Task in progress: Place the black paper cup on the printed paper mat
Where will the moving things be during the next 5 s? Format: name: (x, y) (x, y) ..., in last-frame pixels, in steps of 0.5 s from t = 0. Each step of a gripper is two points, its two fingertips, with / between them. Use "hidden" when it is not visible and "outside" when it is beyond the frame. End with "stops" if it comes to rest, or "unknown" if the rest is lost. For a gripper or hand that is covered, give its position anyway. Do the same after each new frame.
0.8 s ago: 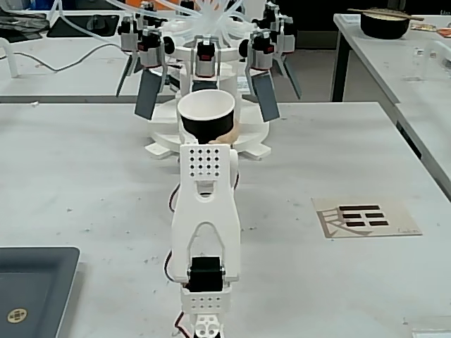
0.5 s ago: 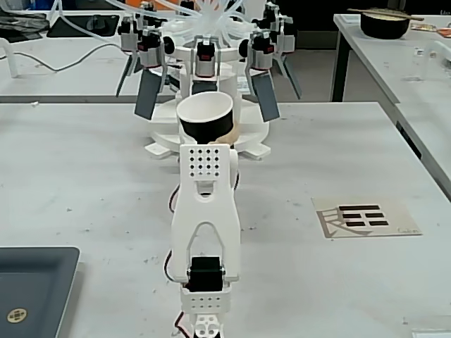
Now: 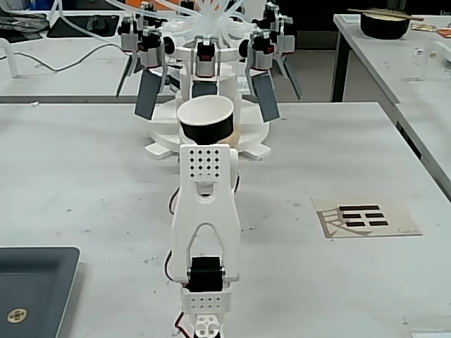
black paper cup: (206, 136) (207, 141) (211, 151) (224, 161) (240, 160) (273, 170) (316, 164) (347, 163) (362, 167) (365, 173) (364, 182)
gripper: (214, 133)/(210, 133) (214, 130)/(210, 130) (216, 148)/(212, 148) (230, 168)/(226, 168) (245, 169)/(240, 169) (277, 172)/(273, 171) (320, 166)/(316, 165) (351, 163)/(348, 162) (366, 165)/(363, 164) (368, 172)/(365, 170) (366, 182)/(364, 180)

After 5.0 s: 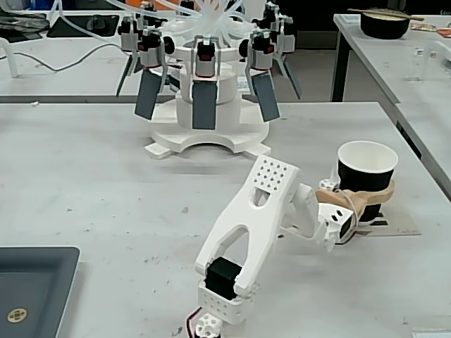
gripper: (366, 182)/(364, 180) (372, 185)/(353, 175) (388, 200)/(352, 182) (381, 196)/(339, 177) (370, 178)/(325, 158) (327, 155)/(300, 145) (267, 128)/(250, 125) (223, 125)/(208, 124) (212, 117)/(199, 117) (212, 111)/(200, 111) (212, 113)/(205, 113)

